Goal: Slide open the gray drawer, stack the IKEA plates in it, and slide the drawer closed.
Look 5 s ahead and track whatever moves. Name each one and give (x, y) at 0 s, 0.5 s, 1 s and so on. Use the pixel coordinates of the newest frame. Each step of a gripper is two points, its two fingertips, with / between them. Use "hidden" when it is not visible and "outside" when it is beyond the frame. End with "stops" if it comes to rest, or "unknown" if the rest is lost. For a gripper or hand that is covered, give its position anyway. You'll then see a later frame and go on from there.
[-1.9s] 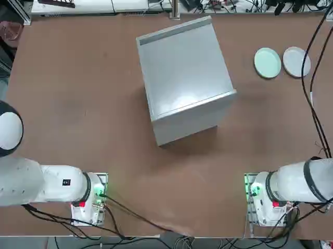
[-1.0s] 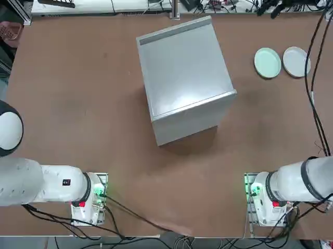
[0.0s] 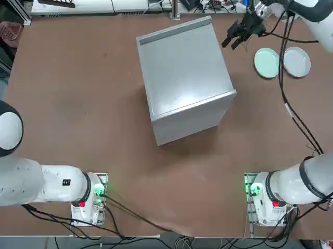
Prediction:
wooden drawer with gray front: hidden hidden hidden hidden (208, 73) (218, 70) (231, 65) (239, 63) stops
right gripper: (223, 47)/(233, 49) (222, 51)/(229, 56) (222, 54)/(226, 62) (224, 55)/(228, 62) (226, 56)/(230, 62) (236, 53)/(240, 59) (250, 50)/(253, 56) (259, 48)/(262, 53) (267, 44)/(271, 47) (277, 41)/(284, 45) (281, 47)/(289, 55)

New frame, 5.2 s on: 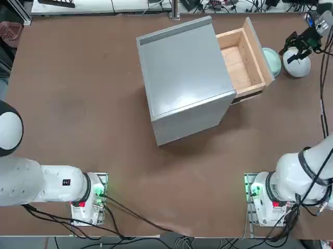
mint green plate: (267, 63) (267, 63) (267, 63) (267, 63) (267, 63) (268, 62) (270, 57) (280, 30) (277, 18) (266, 21) (248, 45)
right gripper: (280, 54)/(288, 63) (281, 63)/(287, 70) (278, 66)/(286, 72) (277, 67)/(284, 72) (276, 68)/(282, 72) (276, 69)/(280, 72) (279, 63)/(282, 65) (292, 37)/(295, 40) (289, 23)/(292, 26) (279, 22)/(282, 24) (262, 40)/(265, 41)

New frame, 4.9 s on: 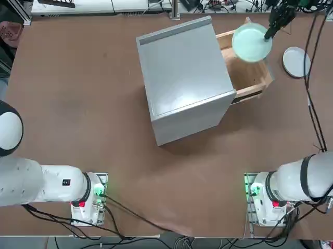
mint green plate: (252, 43) (238, 54) (231, 66) (229, 73) stops
right gripper: (266, 38)/(269, 39) (251, 47)/(254, 47) (244, 46)/(253, 46) (263, 36)/(277, 36) (291, 34)/(306, 36) (307, 45)/(322, 50) (310, 59)/(324, 65) (308, 65)/(320, 72) (303, 68)/(314, 76) (303, 70)/(310, 76) (307, 68)/(310, 71)

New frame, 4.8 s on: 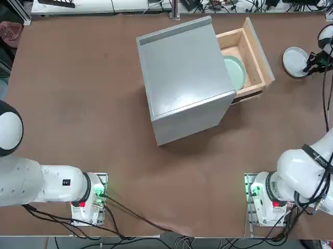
white plate: (297, 62) (299, 57) (305, 37) (302, 15) (282, 21) (254, 42) (239, 51) (229, 58) (219, 64) stops
right gripper: (304, 71)/(308, 74) (309, 64)/(313, 67) (315, 45)/(319, 48) (312, 23)/(315, 26) (292, 24)/(295, 26) (267, 38)/(270, 39) (253, 42)/(258, 42) (242, 42)/(251, 42) (232, 42)/(244, 42) (255, 19)/(271, 19) (274, 8)/(291, 6)

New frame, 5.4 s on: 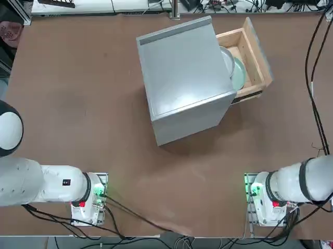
wooden drawer with gray front: (241, 62) (241, 62) (241, 62) (241, 62) (238, 63) (232, 65) (226, 67) (213, 71) (203, 74) hidden hidden
mint green plate: (229, 74) (229, 74) (229, 74) (229, 74) (226, 74) (221, 76) (215, 78) hidden hidden hidden hidden
right gripper: (279, 7)/(297, 5) (282, 17)/(301, 14) (277, 28)/(295, 23) (271, 42)/(284, 37) (266, 51)/(276, 48) (256, 52)/(262, 51) (247, 52)/(249, 55) (234, 58)/(237, 61) (225, 62)/(227, 65) (225, 57)/(228, 59) (243, 38)/(248, 38)

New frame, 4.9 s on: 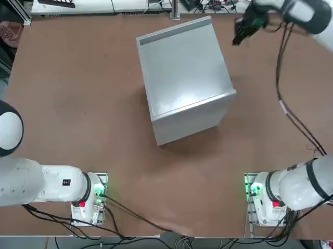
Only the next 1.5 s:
right gripper: (234, 44)/(238, 45) (267, 23)/(275, 23) (281, 18)/(298, 16) (284, 19)/(303, 17)

